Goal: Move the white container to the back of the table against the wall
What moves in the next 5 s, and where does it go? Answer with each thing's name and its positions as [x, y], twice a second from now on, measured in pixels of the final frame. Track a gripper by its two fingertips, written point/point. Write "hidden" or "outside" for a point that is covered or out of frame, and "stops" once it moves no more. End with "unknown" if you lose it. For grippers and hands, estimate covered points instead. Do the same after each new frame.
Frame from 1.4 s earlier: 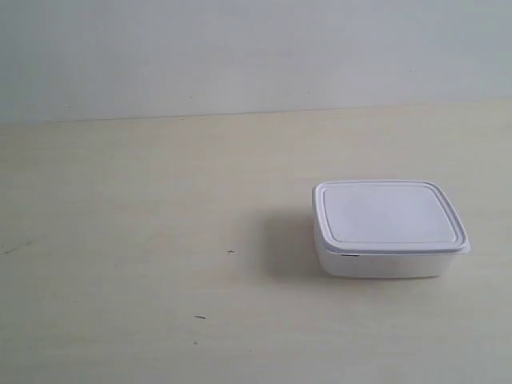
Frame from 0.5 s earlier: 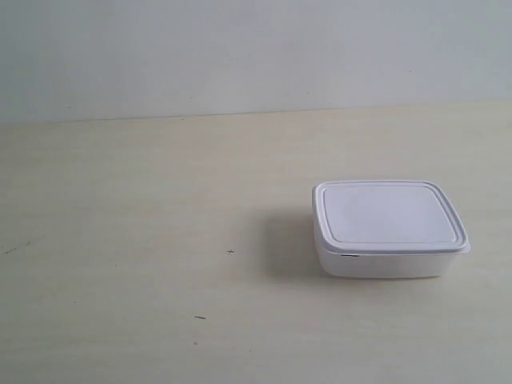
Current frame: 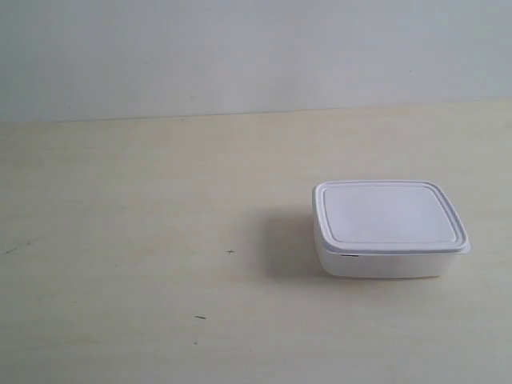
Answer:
white lidded container: [389, 229] [389, 229] [389, 229] [389, 229] [389, 229] [385, 224] [376, 209] [367, 185] [359, 161] [352, 144] [345, 130]
robot's left gripper: outside [156, 143]/[157, 144] [308, 249]/[309, 250] [360, 282]/[362, 283] [385, 284]/[386, 284] [371, 267]/[372, 267] [360, 243]/[361, 243] [352, 209]/[353, 210] [346, 195]/[347, 195] [339, 165]/[340, 165] [324, 143]/[325, 143]
robot's right gripper: outside [470, 104]/[470, 104] [433, 192]/[433, 192] [448, 262]/[448, 262] [437, 284]/[438, 284] [431, 274]/[431, 274] [419, 247]/[420, 247] [403, 225]/[403, 225] [391, 194]/[392, 194] [375, 157]/[375, 157] [357, 145]/[357, 145]

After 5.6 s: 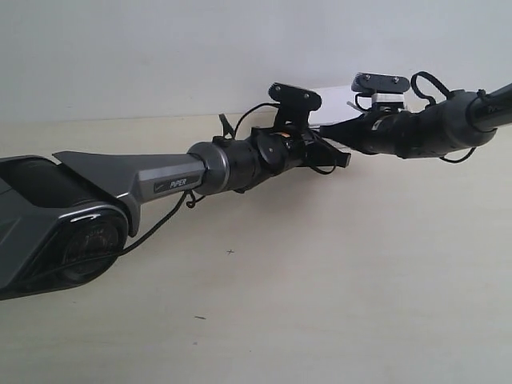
robot's left gripper: [322, 140]/[323, 140] [322, 140]/[323, 141] [325, 146]/[326, 146] [345, 160]/[346, 160] [321, 169]/[321, 170] [325, 60]/[327, 62] [161, 122]/[162, 125] [137, 86]/[139, 88] [119, 86]/[121, 88] outside outside
robot's right gripper: [348, 136]/[349, 136] [343, 135]/[344, 135] [343, 135]/[344, 135] [344, 144]/[344, 144] [367, 119]/[367, 119] [498, 22]/[499, 22] outside stops

